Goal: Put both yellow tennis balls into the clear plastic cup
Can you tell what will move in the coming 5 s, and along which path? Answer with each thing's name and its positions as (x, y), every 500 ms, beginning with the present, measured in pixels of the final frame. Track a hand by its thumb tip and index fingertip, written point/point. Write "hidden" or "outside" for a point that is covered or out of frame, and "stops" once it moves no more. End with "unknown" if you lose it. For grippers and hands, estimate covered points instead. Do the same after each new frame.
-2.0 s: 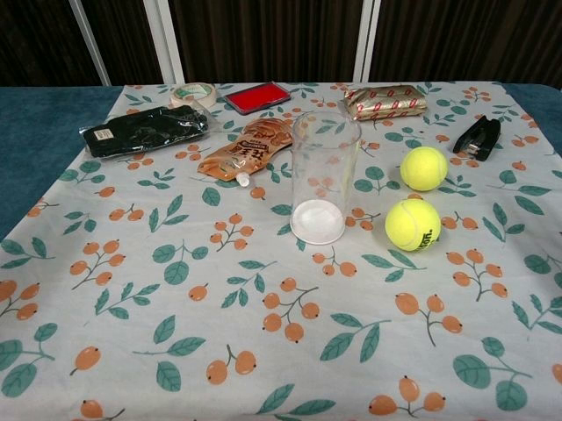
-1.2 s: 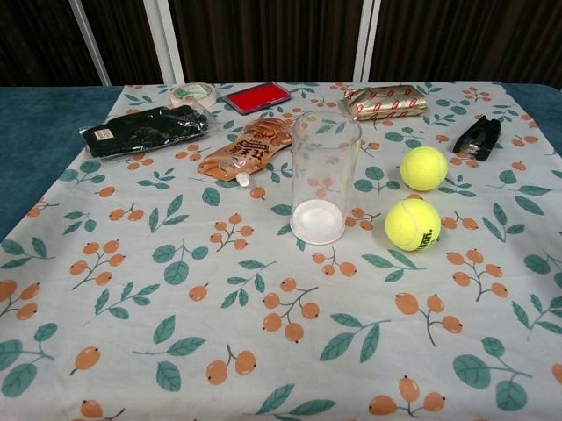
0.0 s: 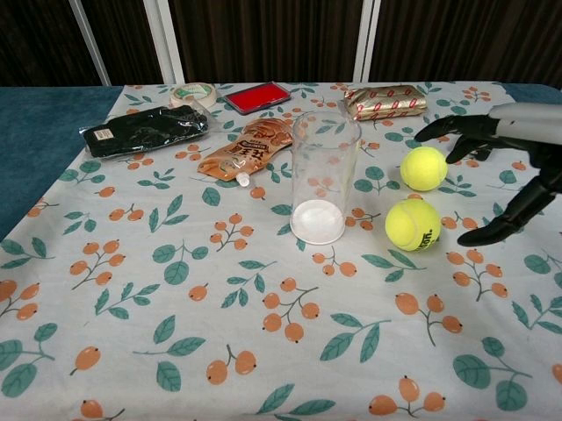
yellow tennis ball: (413, 225) (413, 225) (412, 223) (413, 220) (418, 196) (432, 133) (391, 33) (328, 44) (330, 83) (322, 186) (318, 204)
five-fingered robot hand: (459, 240)/(416, 139) (429, 256)/(396, 172) (413, 263)/(385, 189) (401, 256)/(380, 196) (398, 216)/(385, 171) (410, 154)/(399, 111) (366, 50)/(354, 20) (303, 64)/(291, 24) (308, 106)/(290, 66) (337, 119)/(312, 59) (378, 120)/(360, 56)

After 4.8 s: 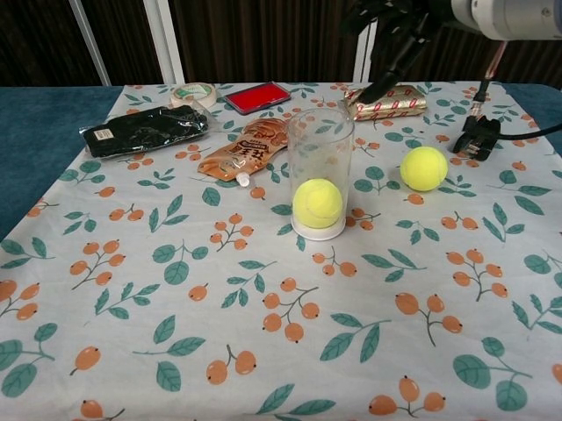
yellow tennis ball: (423, 168) (423, 168) (423, 168) (423, 168) (420, 161) (410, 116) (381, 30) (325, 37) (328, 81) (326, 130) (323, 164)
five-fingered robot hand: (359, 100)/(342, 32) (407, 151)/(386, 90) (427, 187)/(404, 135) (426, 190)/(406, 151) (421, 178)/(405, 144) (409, 134)/(395, 97) (378, 52)/(368, 4) (326, 61)/(313, 11) (332, 106)/(305, 60) (343, 131)/(306, 85) (370, 106)/(328, 54)

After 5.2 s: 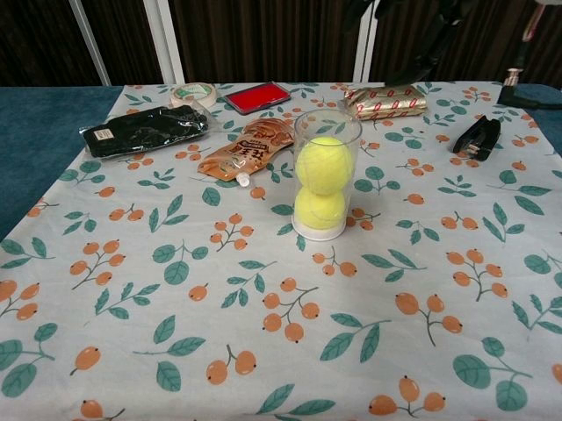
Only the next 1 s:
robot's right hand: (369, 78) (525, 58) outside

